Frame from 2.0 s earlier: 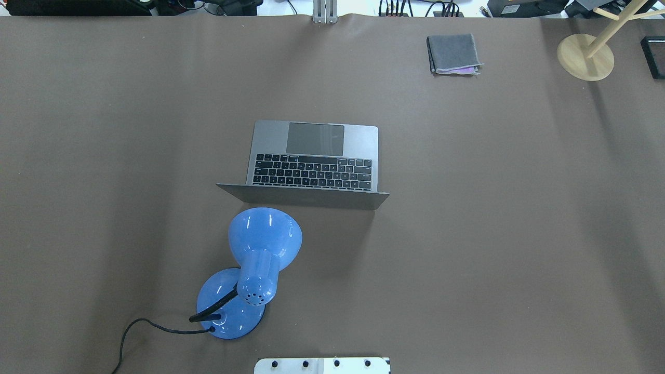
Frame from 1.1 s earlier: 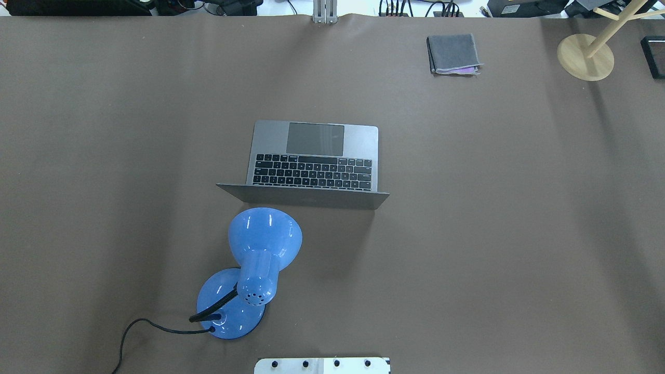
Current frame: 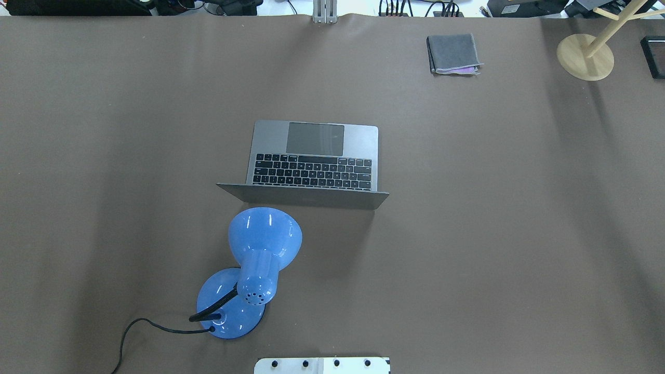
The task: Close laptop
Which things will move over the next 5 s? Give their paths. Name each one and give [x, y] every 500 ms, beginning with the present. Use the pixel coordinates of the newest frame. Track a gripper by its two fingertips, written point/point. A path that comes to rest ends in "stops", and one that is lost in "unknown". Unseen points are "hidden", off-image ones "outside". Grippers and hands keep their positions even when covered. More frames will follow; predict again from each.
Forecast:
robot's left gripper: outside outside outside/[21, 145] [107, 168]/[124, 181] [177, 203]/[178, 204] [206, 207]/[206, 207] [221, 206]/[221, 206] [225, 206]/[225, 206] [233, 204]/[233, 204] [234, 204]/[234, 204] [235, 193]/[235, 193]
robot's right gripper: outside [629, 162]/[661, 153] [519, 179]/[550, 177] [440, 214]/[458, 215] [423, 239]/[423, 239] [392, 243]/[392, 243] [368, 235]/[368, 235] [372, 215]/[372, 215] [373, 201]/[373, 201] [378, 187]/[378, 187] [375, 166]/[375, 166]

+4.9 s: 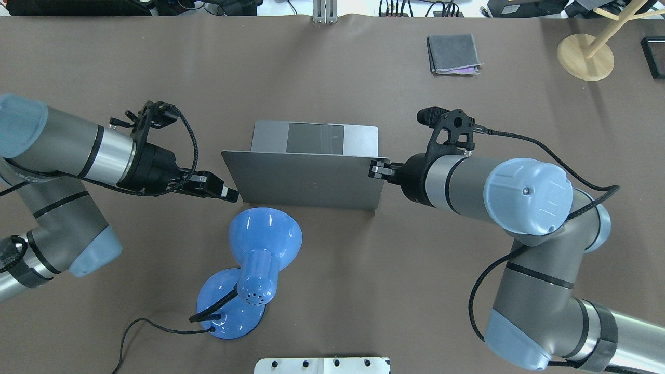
robot's left gripper: [236, 198]/[236, 198] [232, 166]/[232, 166] [248, 138]/[248, 138] [249, 123]/[249, 123] [253, 117]/[253, 117] [260, 122]/[260, 122] [266, 125]/[266, 125] [262, 114]/[263, 114] [170, 116]/[197, 118] [7, 97]/[43, 115] outside
robot's right gripper: [376, 171]/[376, 171] [373, 154]/[373, 154] [371, 147]/[371, 147] [370, 140]/[370, 140] [363, 123]/[363, 123] [366, 118]/[366, 118] [366, 115]/[366, 115] [372, 105]/[372, 105] [427, 114]/[441, 116] [544, 136]/[589, 131] outside

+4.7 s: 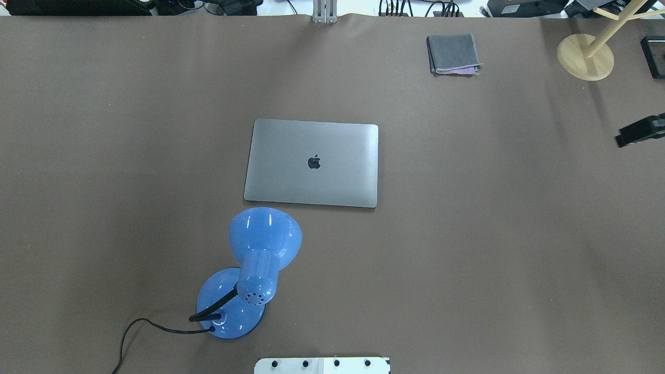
robot's right gripper: [615, 141]/[661, 131] outside outside outside outside outside outside outside outside stops

